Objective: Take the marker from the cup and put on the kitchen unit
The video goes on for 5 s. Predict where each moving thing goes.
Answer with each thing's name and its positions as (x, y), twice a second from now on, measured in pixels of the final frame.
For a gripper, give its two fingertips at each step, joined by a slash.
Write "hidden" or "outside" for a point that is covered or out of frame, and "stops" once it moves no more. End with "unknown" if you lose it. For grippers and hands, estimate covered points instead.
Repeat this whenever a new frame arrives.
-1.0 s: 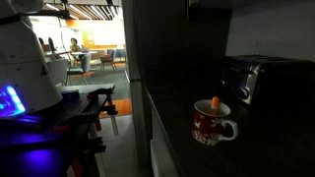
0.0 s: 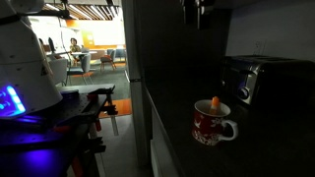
orange marker: (213, 115) (213, 115) (213, 115) (213, 115) (213, 115) (213, 115) (213, 114) (213, 111) (212, 101) (208, 76) (200, 74)
gripper: (205, 29)/(190, 24) (236, 57)/(205, 54) (241, 89)/(212, 81) (235, 100)/(210, 92) (227, 104)/(207, 97) (224, 108)/(207, 101) (222, 115)/(207, 108) (220, 113)/(214, 110) (220, 99)/(213, 97) (216, 67)/(211, 65) (208, 72)/(205, 69)

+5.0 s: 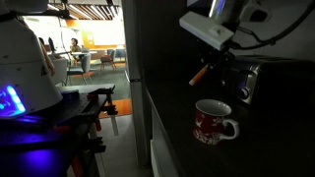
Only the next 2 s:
orange marker: (200, 74) (197, 87) (192, 89) (191, 94) (189, 98)
gripper: (208, 72)/(205, 69) (204, 86)/(201, 84) (199, 89)/(197, 86) (194, 89)/(191, 84) (210, 94)/(201, 81)

